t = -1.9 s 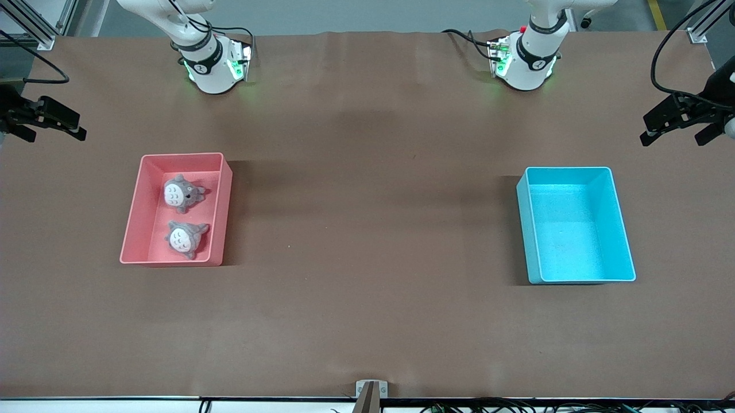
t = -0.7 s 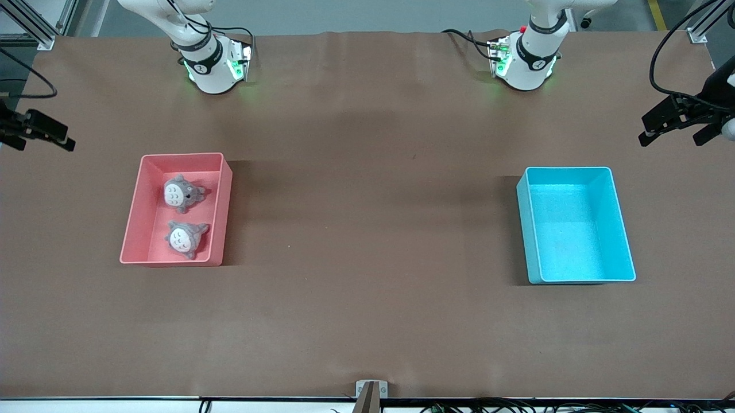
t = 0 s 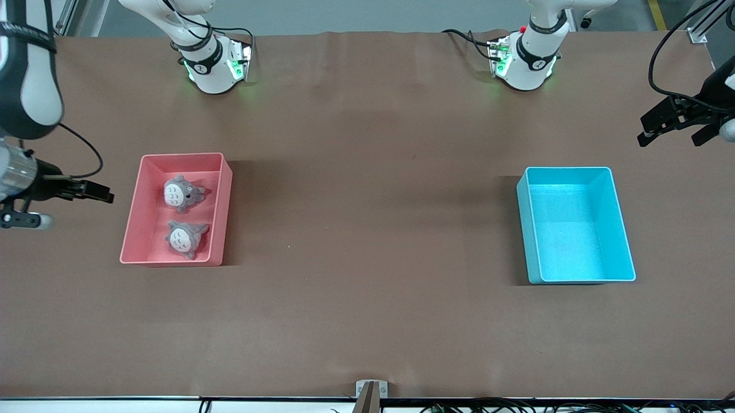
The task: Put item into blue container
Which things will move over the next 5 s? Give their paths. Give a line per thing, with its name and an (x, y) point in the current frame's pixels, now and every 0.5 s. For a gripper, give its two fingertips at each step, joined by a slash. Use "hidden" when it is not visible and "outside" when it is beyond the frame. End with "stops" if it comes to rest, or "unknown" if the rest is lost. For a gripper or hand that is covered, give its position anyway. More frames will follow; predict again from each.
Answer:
grey plush toy: (183, 193) (183, 193) (183, 193) (183, 193) (183, 193) (183, 193) (183, 192) (182, 190) (178, 185) (181, 181) (251, 184)
robot's left gripper: (641, 143)/(691, 143) (640, 144)/(690, 143) (638, 145)/(688, 144) (635, 146)/(684, 146) (632, 150)/(680, 149) stops
robot's right gripper: (74, 196)/(111, 199) (123, 197)/(153, 200) (142, 189)/(169, 197) (154, 189)/(179, 197) (159, 188)/(185, 195) (164, 191)/(189, 199) (173, 191)/(187, 196) (176, 191)/(183, 193) (159, 187)/(166, 189) (178, 178)/(185, 182) (252, 175)/(259, 180)

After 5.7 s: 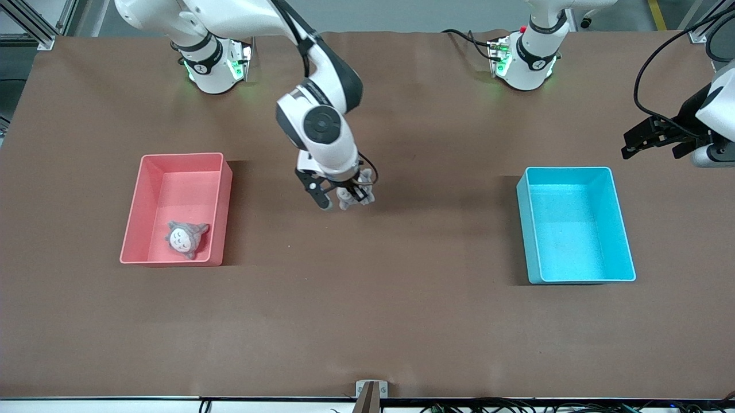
grey plush toy: (355, 190) (367, 198) stops
robot's left gripper: (625, 156)/(672, 155) (617, 160)/(663, 160) (583, 166)/(628, 169) (559, 171)/(603, 172) (528, 180)/(570, 180) (480, 197)/(519, 194) (408, 197)/(444, 192) (366, 199)/(397, 192) (352, 196)/(381, 191) stops
robot's right gripper: (350, 187)/(355, 193) (363, 194)/(368, 200) (365, 196)/(371, 203) (357, 190)/(375, 211) (340, 200)/(361, 221) (285, 209)/(311, 228) (200, 217)/(232, 228) (149, 228)/(182, 234) (151, 227)/(181, 230) (155, 228)/(185, 231) (155, 233)/(184, 236)

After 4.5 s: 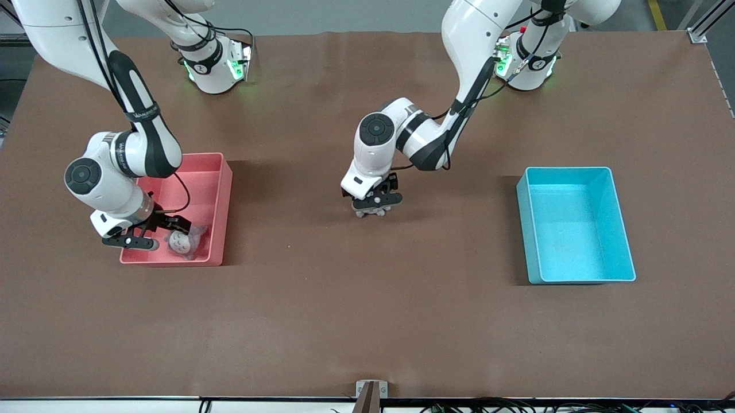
grey plush toy: (370, 200) (370, 200) (371, 199) (377, 198) hidden (522, 181) (574, 187) (575, 202) (569, 206) (564, 206) hidden
grey plush toy: (184, 240) (176, 243) (168, 246) (162, 247) (157, 245) (152, 239) (181, 229) (249, 221) (312, 220) (355, 223) (371, 224)
robot's left gripper: (353, 197)/(382, 193) (357, 199)/(385, 194) (364, 200)/(377, 198) (371, 200)/(379, 199) (429, 191)/(437, 189) (522, 178)/(530, 177) (578, 189)/(585, 187) (571, 204)/(578, 203) (562, 207)/(571, 206) (562, 204)/(589, 203) (556, 187)/(590, 188)
robot's right gripper: (155, 229)/(185, 231) (155, 233)/(184, 236) (166, 234)/(182, 236) (171, 232)/(174, 232) (167, 229)/(170, 229) (155, 218)/(158, 219) (187, 208)/(190, 209) (261, 198)/(263, 199) (331, 203)/(333, 205) (372, 210)/(374, 212) (393, 210)/(395, 212)

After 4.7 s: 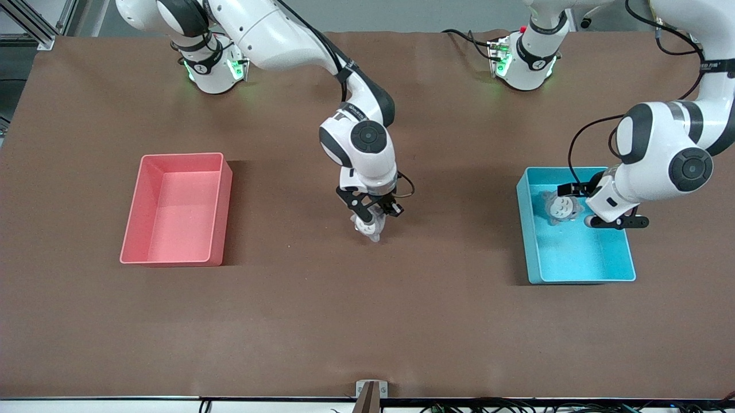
robot's left gripper: (561, 193)/(595, 193) (543, 188)/(577, 189) (503, 195)/(537, 195) (462, 200)/(497, 197) (441, 210)/(475, 205) (417, 223)/(450, 216) (370, 225)/(401, 218) (358, 220)/(387, 214) (359, 227)/(388, 221) (363, 229)/(387, 224) (369, 230)/(378, 228)
robot's right gripper: (385, 209)/(387, 211) (395, 212)/(397, 214) (391, 217)/(393, 218) (387, 212)/(401, 226) (371, 209)/(395, 228) (276, 220)/(309, 234) (130, 202)/(170, 206) (50, 185)/(92, 188) (31, 180)/(76, 183) (12, 174)/(60, 178) (38, 175)/(84, 177)

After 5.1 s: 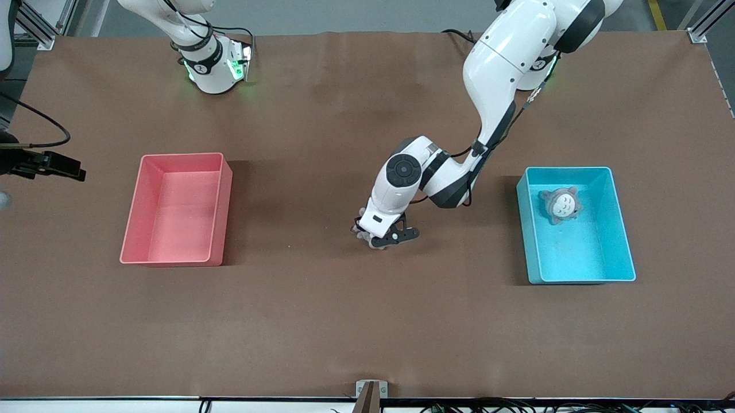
grey plush toy: (373, 228) (396, 233) (473, 224) (519, 224) (564, 225) (579, 238) (583, 246) stops
robot's left gripper: (369, 231)/(378, 229) (393, 238)/(401, 236) (484, 219)/(493, 217) (569, 200)/(578, 199) (575, 220)/(584, 219) (577, 241)/(585, 241) (574, 248)/(595, 246) (582, 236)/(615, 233) (593, 211)/(629, 207) (626, 160)/(670, 156) (642, 152)/(689, 149)
robot's right gripper: (37, 174)/(82, 176) (36, 165)/(81, 167) (37, 144)/(83, 146) (35, 138)/(80, 139) (29, 134)/(75, 136) (26, 139)/(73, 140) (33, 138)/(78, 139) (34, 137)/(79, 138) stops

